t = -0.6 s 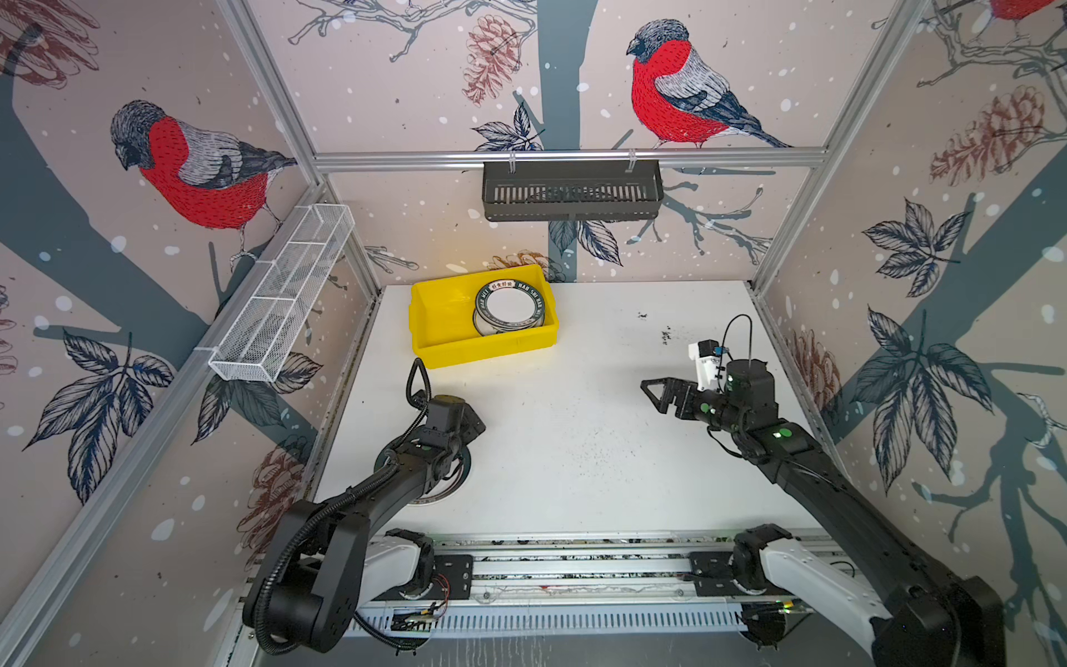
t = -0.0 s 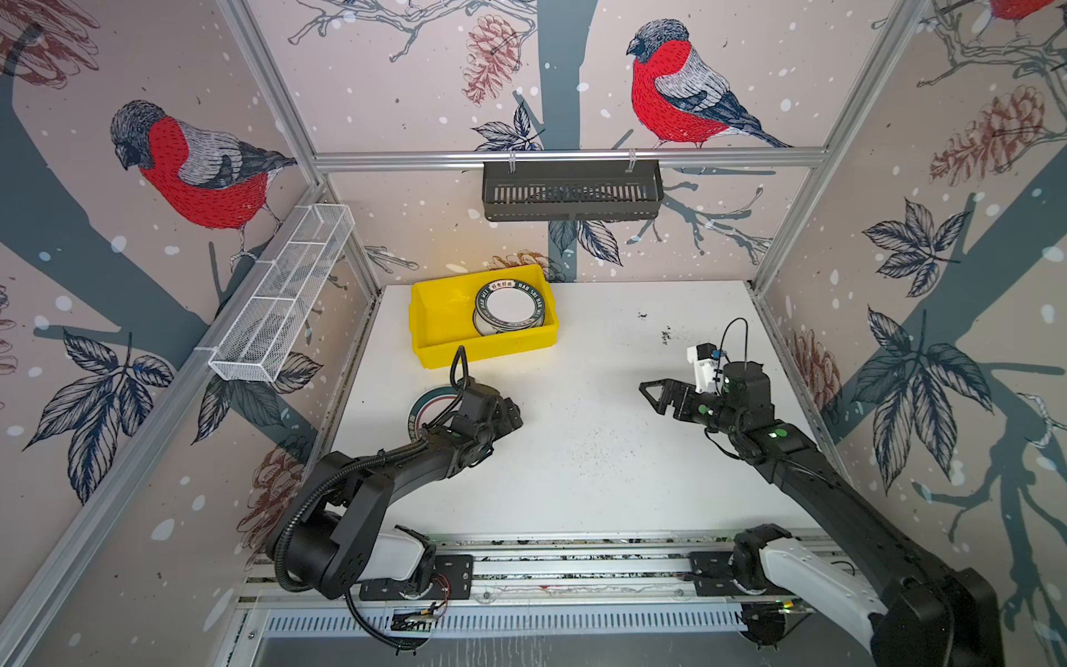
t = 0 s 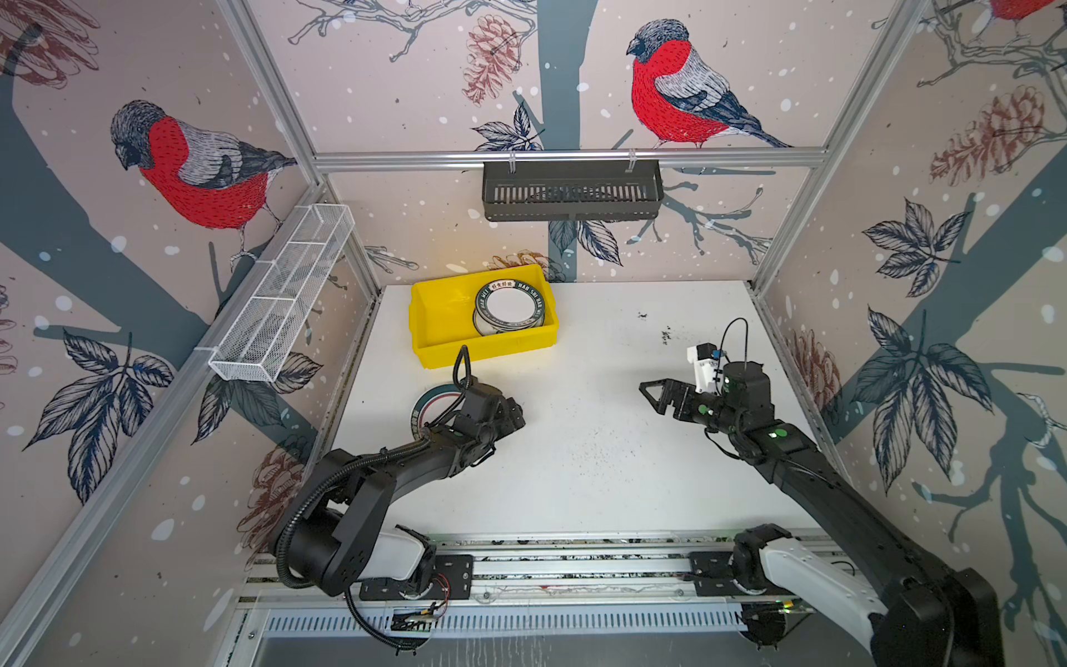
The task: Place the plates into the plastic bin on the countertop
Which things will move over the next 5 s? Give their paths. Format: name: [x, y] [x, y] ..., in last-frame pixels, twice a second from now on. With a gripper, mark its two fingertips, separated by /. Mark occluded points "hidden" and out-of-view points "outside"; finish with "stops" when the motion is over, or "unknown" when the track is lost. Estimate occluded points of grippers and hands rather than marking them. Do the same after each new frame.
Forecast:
white plate with green and red rim: [452, 419] [475, 414] [492, 410] [492, 410] [492, 410] [492, 410] [492, 410] [494, 408] [502, 400] [514, 387] [520, 343]
robot's left gripper: [492, 426]/[521, 411] [520, 420]/[550, 408] [464, 404]/[496, 387] [434, 429]/[457, 411] [447, 445]/[461, 432] [453, 440]/[462, 431] [453, 437]/[459, 430] [454, 433]/[460, 427] [468, 417]/[469, 416] [474, 410]/[475, 409] [488, 351]/[489, 350]

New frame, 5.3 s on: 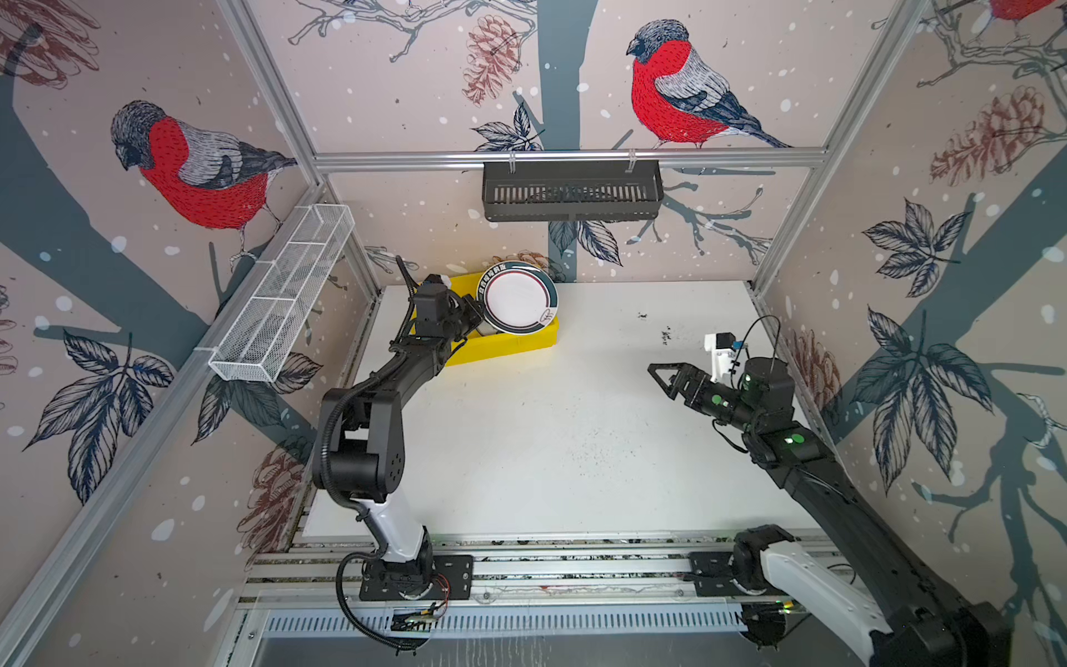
robot's left gripper: [482, 305]/[484, 304] [478, 292]/[479, 291] [477, 301]/[478, 300] [477, 304]/[479, 303] [481, 308]/[491, 301] [468, 303]/[494, 287] [421, 347]/[457, 334] [390, 388]/[429, 373] [395, 389]/[434, 378] [407, 379]/[447, 374] [410, 376]/[451, 372]
robot's right gripper: [651, 369]/[671, 379] [654, 361]/[676, 373] [657, 361]/[679, 374] [661, 364]/[683, 377] [664, 367]/[686, 379] [668, 367]/[690, 379] [683, 369]/[711, 382] [713, 372]/[749, 392] [740, 391]/[780, 415] [732, 363]/[772, 381] [717, 375]/[758, 388]

